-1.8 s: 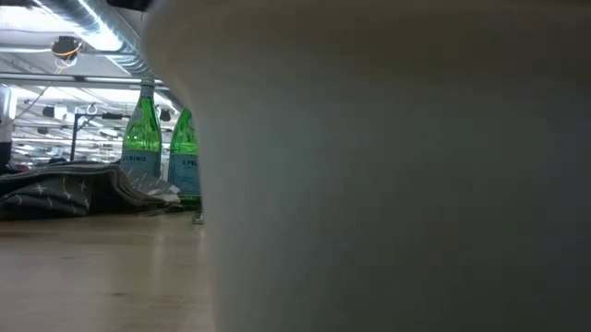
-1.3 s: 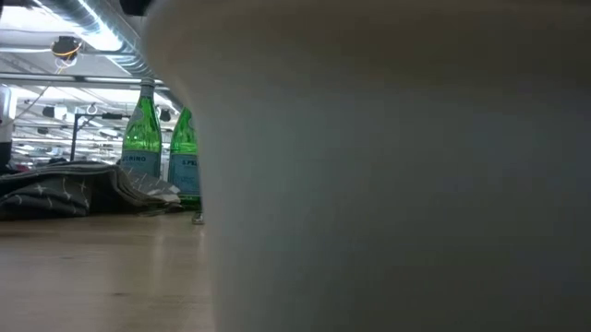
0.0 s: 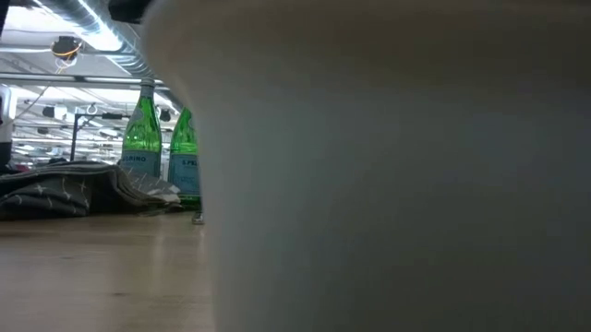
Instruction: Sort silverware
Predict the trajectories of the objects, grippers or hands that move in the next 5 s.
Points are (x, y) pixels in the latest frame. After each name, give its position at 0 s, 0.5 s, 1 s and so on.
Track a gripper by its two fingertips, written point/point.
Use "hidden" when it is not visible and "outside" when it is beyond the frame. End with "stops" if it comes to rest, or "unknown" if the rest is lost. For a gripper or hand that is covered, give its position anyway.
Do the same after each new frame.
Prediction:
black robot gripper: outside outside (202, 134)/(256, 134) (196, 181)/(246, 181) (189, 204)/(238, 204) (193, 210)/(237, 210) (197, 216)/(236, 216) (196, 216)/(236, 216) (196, 217)/(234, 217) (195, 215)/(227, 215) (198, 211)/(227, 211)

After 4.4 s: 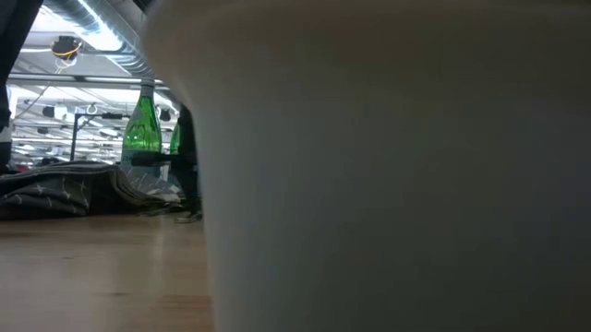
silver metal utensil: (199, 218) (198, 218) (197, 218) (197, 219) (197, 219) (197, 219) (197, 219) (191, 218) (182, 218) stops
black robot gripper: (195, 216)/(227, 216) (197, 212)/(227, 212) (200, 207)/(227, 207) (199, 207)/(226, 207) (195, 213)/(224, 213) (195, 215)/(223, 215) (195, 216)/(222, 216) (192, 216)/(212, 216) (182, 216)/(193, 218) (181, 216)/(193, 217) (188, 216)/(197, 215)

